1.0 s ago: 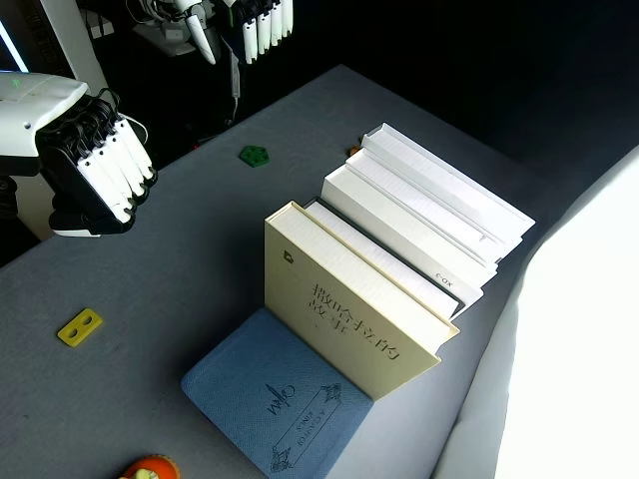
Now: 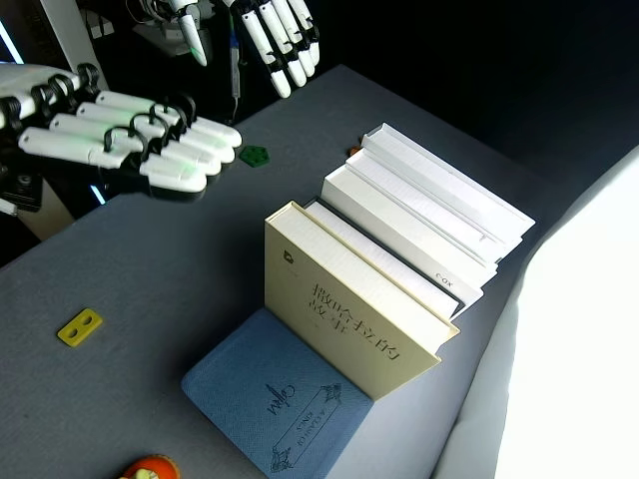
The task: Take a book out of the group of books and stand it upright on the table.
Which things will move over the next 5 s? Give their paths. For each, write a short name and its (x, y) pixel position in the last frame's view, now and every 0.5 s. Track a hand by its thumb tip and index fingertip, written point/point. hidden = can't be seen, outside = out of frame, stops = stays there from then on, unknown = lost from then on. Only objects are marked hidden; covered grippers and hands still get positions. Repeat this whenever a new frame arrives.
black hardcover book: (363, 285) (363, 285) (363, 285) (363, 285) (362, 285) (358, 284) (344, 276) (316, 259) (293, 246) (281, 243) (284, 253)
left robot hand: (150, 145)/(238, 142) (182, 152)/(275, 149) (219, 161)/(315, 159) (244, 168)/(335, 181) (247, 172)/(332, 198) (242, 177)/(322, 208) (222, 172)/(299, 204) (180, 152)/(259, 186) (151, 138)/(228, 179) (147, 148)/(213, 187) (154, 175)/(213, 211)

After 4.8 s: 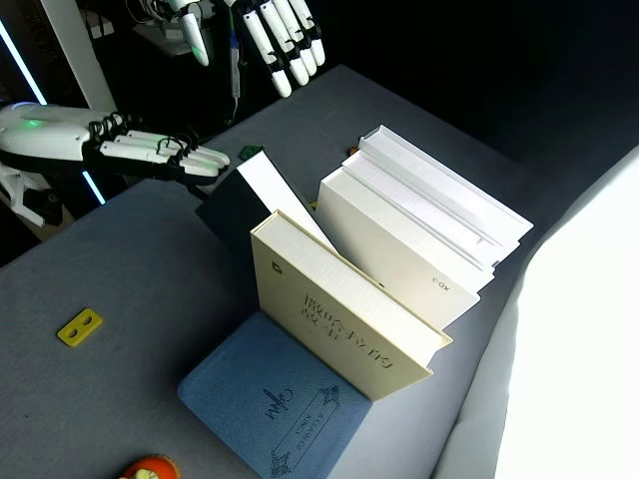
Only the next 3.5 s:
black hardcover book: (281, 245) (290, 265) stops
left robot hand: (150, 160)/(211, 197) (160, 198)/(218, 233) (148, 196)/(201, 231) (131, 189)/(163, 231) (114, 183)/(126, 232) (98, 180)/(89, 239) (95, 181)/(75, 247) (103, 180)/(90, 242)
right robot hand: (206, 65)/(287, 96) (206, 65)/(286, 97) (205, 65)/(286, 97) (205, 64)/(275, 93) (206, 64)/(265, 89) (206, 64)/(255, 75) (205, 65)/(248, 57) (204, 65)/(247, 57)

